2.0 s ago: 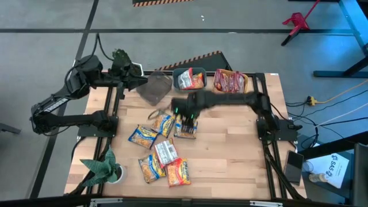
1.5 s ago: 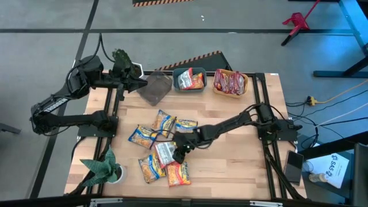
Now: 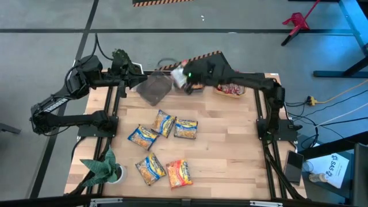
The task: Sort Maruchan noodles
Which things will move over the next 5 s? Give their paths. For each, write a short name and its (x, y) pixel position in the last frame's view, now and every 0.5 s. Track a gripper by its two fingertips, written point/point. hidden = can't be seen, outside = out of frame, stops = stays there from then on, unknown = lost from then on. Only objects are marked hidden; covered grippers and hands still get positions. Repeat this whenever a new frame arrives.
red and yellow noodle packet: (179, 174) (179, 174) (179, 174) (179, 174) (179, 174) (181, 172) (191, 167) (200, 161) (209, 155) (216, 150) (223, 145)
robot's left gripper: (147, 76)/(147, 78) (146, 71)/(146, 72) (145, 69)/(146, 70) (145, 69)/(146, 70) (146, 72)/(146, 73) (144, 76)/(144, 77) (145, 81)/(145, 83) stops
robot's right gripper: (190, 77)/(190, 77) (194, 72)/(194, 72) (189, 71)/(189, 71) (185, 75)/(186, 73) (189, 86)/(192, 80) (189, 151)/(190, 145) (180, 172)/(178, 166) (185, 173)/(185, 170) (223, 143)/(224, 142) (232, 143)/(235, 139) (222, 150)/(231, 144)

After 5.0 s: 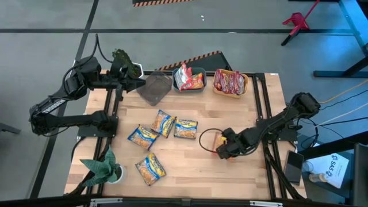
red and yellow noodle packet: (223, 145) (221, 144) (219, 142) (215, 137) (210, 111) (205, 89) (201, 79) (199, 75) (197, 75) (193, 72) (193, 71)
robot's left gripper: (145, 81)/(145, 83) (145, 79)/(145, 80) (144, 73)/(144, 74) (144, 71)/(144, 72) (144, 71)/(144, 72) (144, 71)/(144, 72) (144, 70)/(144, 71) stops
robot's right gripper: (222, 150)/(231, 144) (228, 148)/(238, 144) (222, 147)/(231, 144) (221, 139)/(222, 139) (214, 122)/(214, 122) (219, 71)/(219, 71) (211, 73)/(211, 73) (206, 72)/(206, 72) (205, 75)/(206, 75) (200, 69)/(200, 69) (206, 65)/(206, 65)

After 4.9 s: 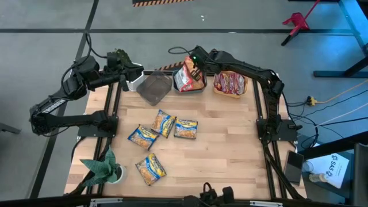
red noodle packet with white label: (184, 79) (184, 79) (177, 80) (169, 84) (170, 85) (179, 85) (183, 88) stops
red and yellow noodle packet: (193, 70) (194, 76) (190, 78) (183, 79) (184, 80) (190, 81) (194, 82) (194, 82) (191, 81) stops
dark teal bin: (190, 81) (189, 81) (183, 82) (176, 85) (176, 86) (183, 87) (188, 88) (187, 88) (185, 87) stops
translucent gray container: (154, 88) (154, 88) (149, 93) (143, 101) stops
robot's left gripper: (143, 67)/(143, 68) (143, 68)/(143, 69) (143, 68)/(143, 69) (143, 70)/(144, 71) (160, 87)/(160, 87) (162, 95)/(162, 95) (171, 98)/(171, 98) (173, 98)/(173, 98) stops
robot's right gripper: (202, 64)/(202, 64) (206, 72)/(206, 72) (195, 78)/(195, 78) (189, 77)/(189, 77) (191, 77)/(191, 77) (202, 77)/(202, 77) (202, 76)/(202, 76) (201, 77)/(202, 77) (190, 84)/(190, 84) (190, 84)/(190, 84) (194, 85)/(194, 85)

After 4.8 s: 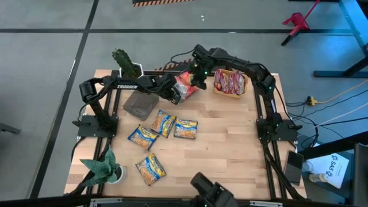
robot's right gripper: (191, 87)/(191, 87) (192, 88)/(192, 88) (193, 86)/(193, 82) (195, 74)/(195, 67) (192, 74)/(192, 69) (194, 76)/(194, 71) (194, 69)/(195, 64) (195, 74)/(195, 69) (190, 73)/(190, 68) (186, 84)/(185, 79) (188, 82)/(188, 77)

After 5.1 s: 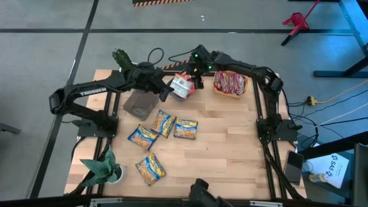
blue noodle packet: (186, 129) (186, 129) (186, 129) (183, 126) (174, 122) (176, 120) (181, 120) (181, 120) (183, 122) stops
robot's left gripper: (174, 90)/(174, 90) (158, 98)/(158, 98) (149, 96)/(149, 96) (150, 96)/(150, 96) (149, 96)/(149, 96) (148, 96)/(148, 96) (148, 97)/(148, 97) stops
robot's right gripper: (187, 80)/(186, 75) (194, 113)/(191, 108) (193, 124)/(192, 119) (194, 127)/(193, 125) (187, 123)/(187, 123) (170, 107)/(170, 107) (183, 129)/(179, 123) (187, 132)/(182, 123) (187, 136)/(183, 127) (187, 138)/(183, 129) (188, 133)/(187, 130)

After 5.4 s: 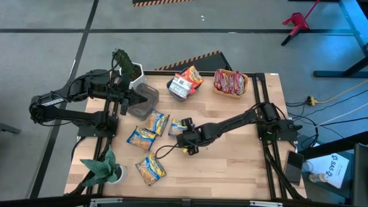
blue noodle packet: (181, 128) (171, 114) (160, 101) (145, 90) (145, 88) (144, 88) (147, 89) (150, 91) stops
robot's left gripper: (147, 100)/(147, 100) (147, 100)/(147, 100) (147, 99)/(147, 99) (144, 94)/(144, 94) stops
robot's right gripper: (183, 135)/(183, 135) (173, 123)/(173, 123) (158, 97)/(158, 97) (147, 87)/(147, 87) (147, 89)/(147, 89) (147, 87)/(147, 87) (149, 88)/(149, 88) (153, 88)/(153, 88) (154, 88)/(155, 82) (158, 123)/(154, 118) (162, 132)/(157, 128)

